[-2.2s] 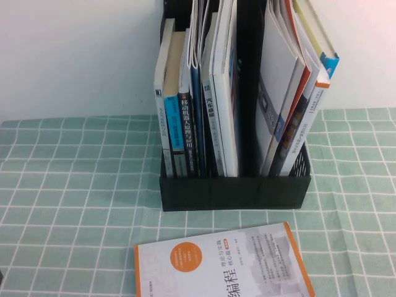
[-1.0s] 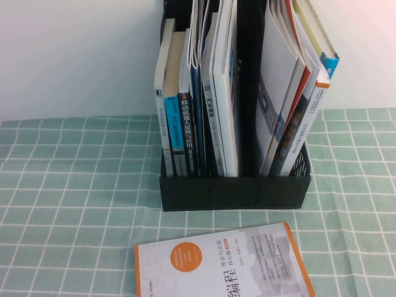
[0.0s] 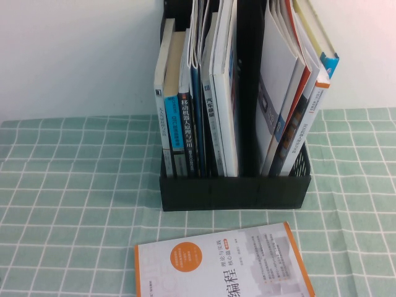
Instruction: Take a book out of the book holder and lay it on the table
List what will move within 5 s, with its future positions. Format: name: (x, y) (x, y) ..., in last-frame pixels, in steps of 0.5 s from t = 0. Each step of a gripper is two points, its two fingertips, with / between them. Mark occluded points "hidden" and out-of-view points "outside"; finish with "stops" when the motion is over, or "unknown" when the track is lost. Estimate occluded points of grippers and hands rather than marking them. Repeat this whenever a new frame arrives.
robot's left gripper: outside (111, 79)/(111, 79) (334, 53)/(334, 53) (379, 74)/(380, 74) (320, 50)/(321, 50) (276, 52)/(276, 52) (314, 49)/(314, 49) (385, 48)/(385, 48) outside (367, 19)/(368, 19) (373, 163)/(374, 163)
robot's right gripper: outside outside outside outside outside outside outside (382, 105)/outside (356, 128)/(375, 118) (392, 163)/outside outside

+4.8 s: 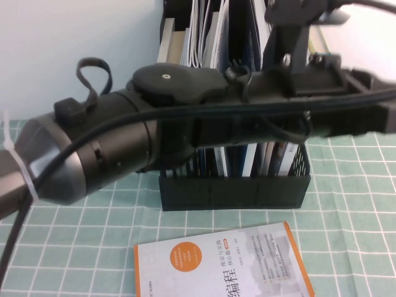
yellow book with blue spine: (301, 84) (301, 84) (301, 84) (300, 85) (299, 85) (297, 85) (295, 84) (299, 78) (324, 60) (350, 46) hidden
robot's left gripper: outside (342, 118)/(342, 118) (381, 75)/(381, 75) (327, 70)/(328, 70) (302, 81)/(302, 81) (296, 76)/(296, 76) (289, 72)/(289, 72) (288, 74)/(288, 74) (296, 69)/(296, 69) outside outside
robot's right gripper: outside outside outside outside (377, 115)/outside (310, 91)/(336, 81) (296, 68)/(313, 62) (300, 61)/(317, 54) outside outside outside

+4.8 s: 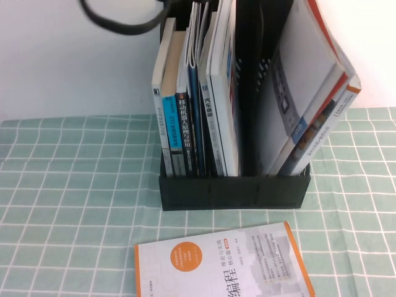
yellow book with blue spine: hidden (328, 50) (291, 162) (270, 181) (250, 199) (229, 218) (228, 226) (224, 251) (220, 257) (217, 263) (204, 280)
robot's left gripper: outside (169, 46)/(169, 46) (118, 125)/(118, 125) (124, 185)/(125, 185) (126, 191)/(126, 191) (126, 192)/(126, 192) (126, 192)/(126, 192) (127, 194)/(127, 194) (128, 196)/(128, 196) (118, 188)/(118, 188) (110, 186)/(110, 186)
robot's right gripper: outside (344, 41)/(359, 2) (290, 164)/(293, 129) (177, 252)/(175, 231) (150, 295)/(149, 272) (170, 222)/(173, 203) (166, 236)/(169, 217) outside/(145, 274) outside/(149, 294) outside/(145, 285) outside

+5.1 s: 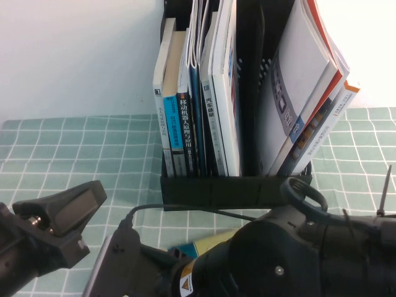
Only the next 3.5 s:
yellow book with blue spine: (201, 283) (191, 285) stops
robot's left gripper: (110, 187)/(110, 187) (111, 188)/(111, 188) (121, 212)/(121, 212) (112, 220)/(112, 220) outside outside outside outside
robot's right gripper: outside outside outside (286, 163)/(286, 163) outside outside outside outside

